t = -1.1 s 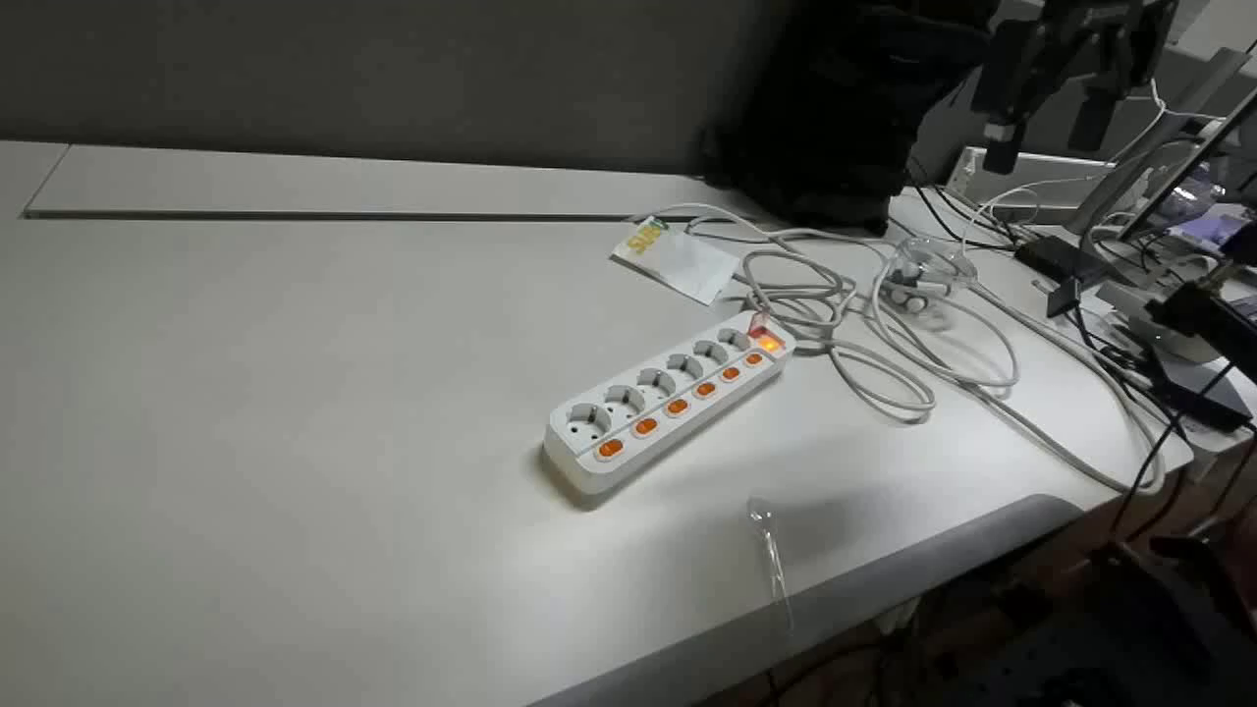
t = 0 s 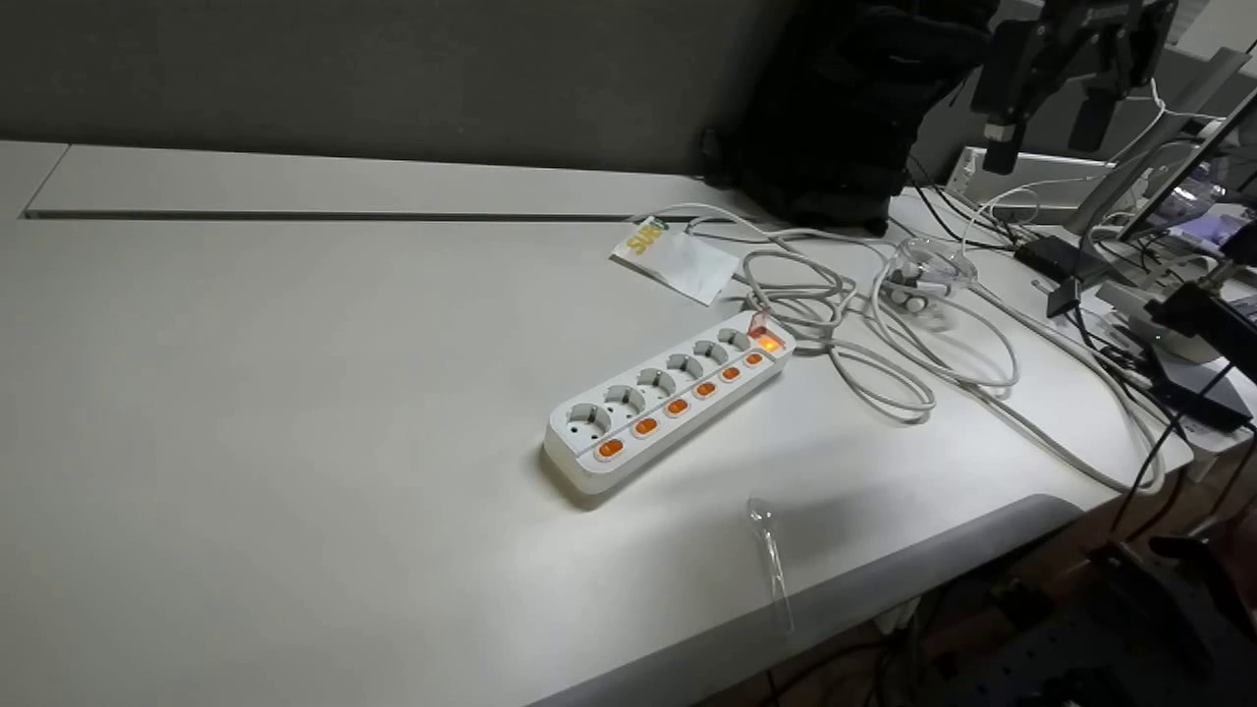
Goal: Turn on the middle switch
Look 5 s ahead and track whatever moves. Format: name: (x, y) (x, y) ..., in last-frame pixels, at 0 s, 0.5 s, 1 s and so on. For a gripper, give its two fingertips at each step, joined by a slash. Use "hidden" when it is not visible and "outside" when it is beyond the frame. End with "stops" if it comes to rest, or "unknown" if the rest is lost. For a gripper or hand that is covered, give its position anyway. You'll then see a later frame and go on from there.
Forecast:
black robot gripper: (998, 169)/(1084, 147) (990, 174)/(1075, 153) (913, 225)/(975, 210) (830, 279)/(870, 270) (759, 327)/(778, 324) (766, 335)/(778, 339) (721, 310)/(731, 314) (715, 346)/(725, 351) (722, 376)/(732, 381) (719, 383)/(729, 389) (711, 387)/(721, 392)

